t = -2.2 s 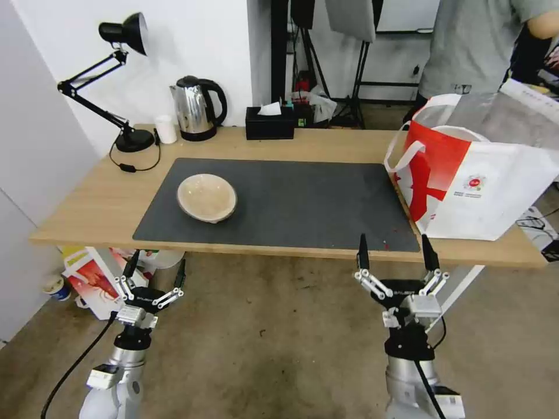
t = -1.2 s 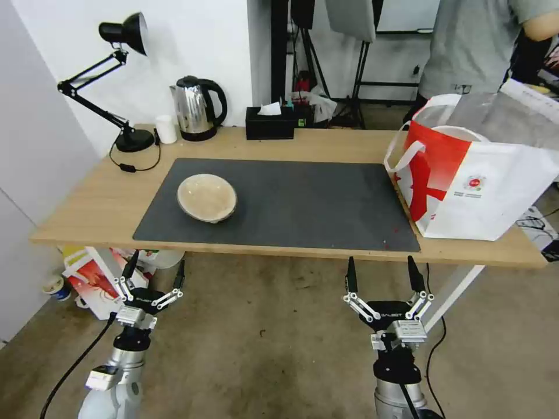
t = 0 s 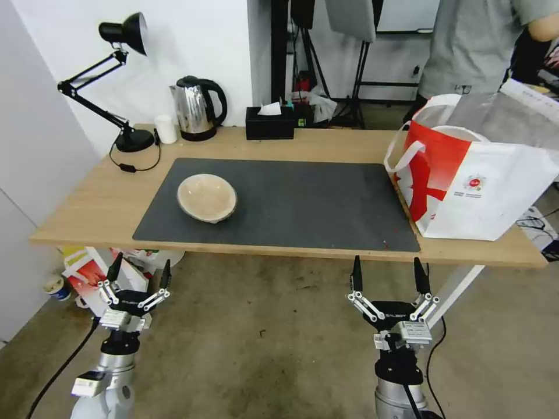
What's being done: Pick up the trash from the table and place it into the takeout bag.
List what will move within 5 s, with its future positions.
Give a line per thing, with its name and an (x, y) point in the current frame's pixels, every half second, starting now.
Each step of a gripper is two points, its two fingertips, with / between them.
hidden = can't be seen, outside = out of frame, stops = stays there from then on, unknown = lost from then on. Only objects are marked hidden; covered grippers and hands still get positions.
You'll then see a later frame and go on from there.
robot's left gripper: (123, 254)/(169, 261) (122, 253)/(167, 260) (126, 235)/(172, 249) (124, 201)/(169, 226) (129, 198)/(165, 231) (129, 188)/(156, 224) (145, 184)/(168, 220) (167, 191)/(184, 230) (172, 200)/(186, 239) (167, 194)/(181, 233) (171, 190)/(184, 228)

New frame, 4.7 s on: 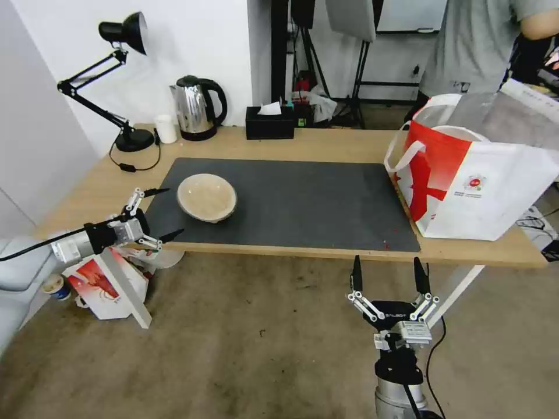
beige paper bowl: (207, 198) (207, 198) (207, 198) (207, 198) (209, 197) (210, 196) (207, 192) (204, 187) (203, 170) (216, 141) (241, 116)
robot's left gripper: (168, 191)/(182, 230) (170, 189)/(183, 228) (170, 187)/(182, 224) (174, 182)/(185, 219) (184, 186)/(193, 222) (198, 195)/(202, 213) (200, 205)/(200, 205) (199, 204)/(200, 205) (193, 188)/(193, 188) (200, 153)/(200, 153) (231, 130)/(231, 130)

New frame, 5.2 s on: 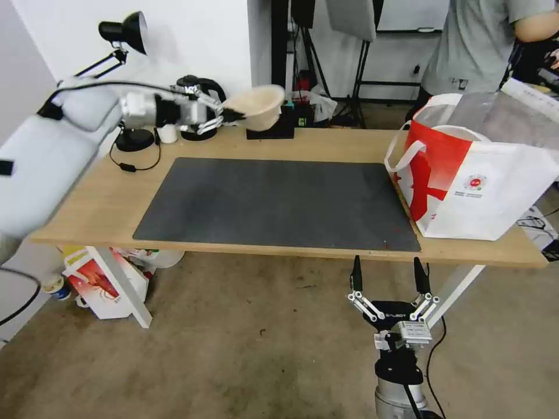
beige paper bowl: (254, 107) (300, 89) (348, 91) (386, 93) (417, 90) (446, 84) (451, 92) (446, 117) hidden hidden hidden
robot's left gripper: (246, 114)/(246, 114) (287, 96)/(287, 97) (336, 94)/(336, 94) (373, 97)/(373, 97) (411, 94)/(411, 94) (431, 87)/(431, 88) (434, 96)/(433, 96) (441, 91)/(437, 103) (451, 69)/(434, 110) (451, 55)/(429, 110) (431, 43)/(415, 99)

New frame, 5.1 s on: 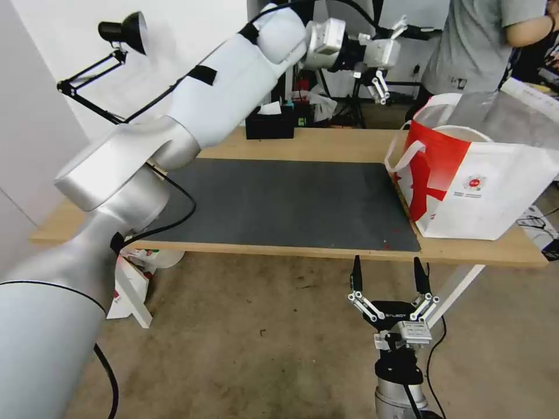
robot's left gripper: (426, 39)/(410, 95) (390, 42)/(382, 97) (352, 36)/(357, 88) (322, 27)/(339, 75) (278, 20)/(305, 64) (237, 37)/(271, 74) (199, 45)/(238, 79) (173, 56)/(217, 87) (134, 83)/(183, 107) (108, 105)/(163, 126) (93, 120)/(151, 138)

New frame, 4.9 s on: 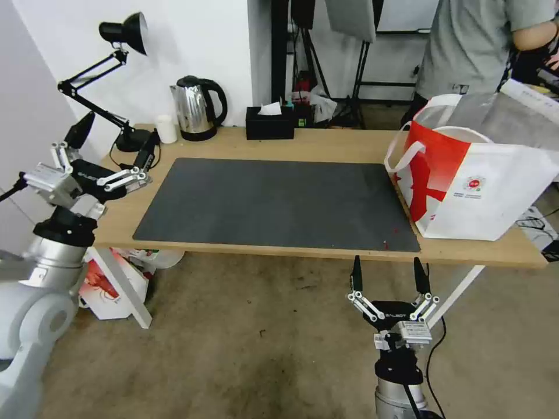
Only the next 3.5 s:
robot's left gripper: (95, 116)/(153, 135) (85, 152)/(144, 164) (96, 189)/(153, 196) (111, 223)/(165, 229) (98, 235)/(154, 245) (101, 244)/(155, 252) stops

